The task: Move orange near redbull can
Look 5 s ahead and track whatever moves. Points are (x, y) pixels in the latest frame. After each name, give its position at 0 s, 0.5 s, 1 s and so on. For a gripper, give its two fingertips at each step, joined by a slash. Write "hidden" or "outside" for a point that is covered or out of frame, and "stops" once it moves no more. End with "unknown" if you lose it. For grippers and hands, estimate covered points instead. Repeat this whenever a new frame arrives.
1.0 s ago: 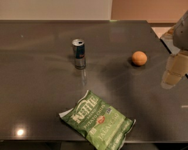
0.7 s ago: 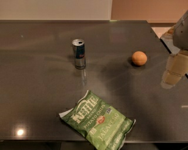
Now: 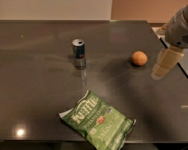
orange: (139, 58) (139, 58) (139, 58) (139, 58) (139, 58) (139, 58) (137, 57) (127, 55) (115, 54) (108, 58) (103, 62)
robot gripper: (156, 77)/(157, 33) (147, 71)/(150, 34) (144, 68)/(148, 37) (142, 67)/(147, 40) (141, 67)/(144, 44) (138, 66)/(141, 48) (136, 63)/(137, 52) (127, 62)/(127, 50) (116, 62)/(115, 49) (108, 65)/(107, 52) (103, 69)/(102, 56)

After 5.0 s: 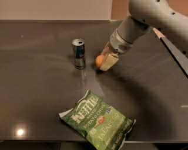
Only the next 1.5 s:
orange: (103, 62) (98, 63) (96, 64) (95, 64)
robot gripper: (103, 69)/(102, 56) (99, 71)/(97, 57) (97, 71)/(95, 58) (96, 71)/(94, 58)

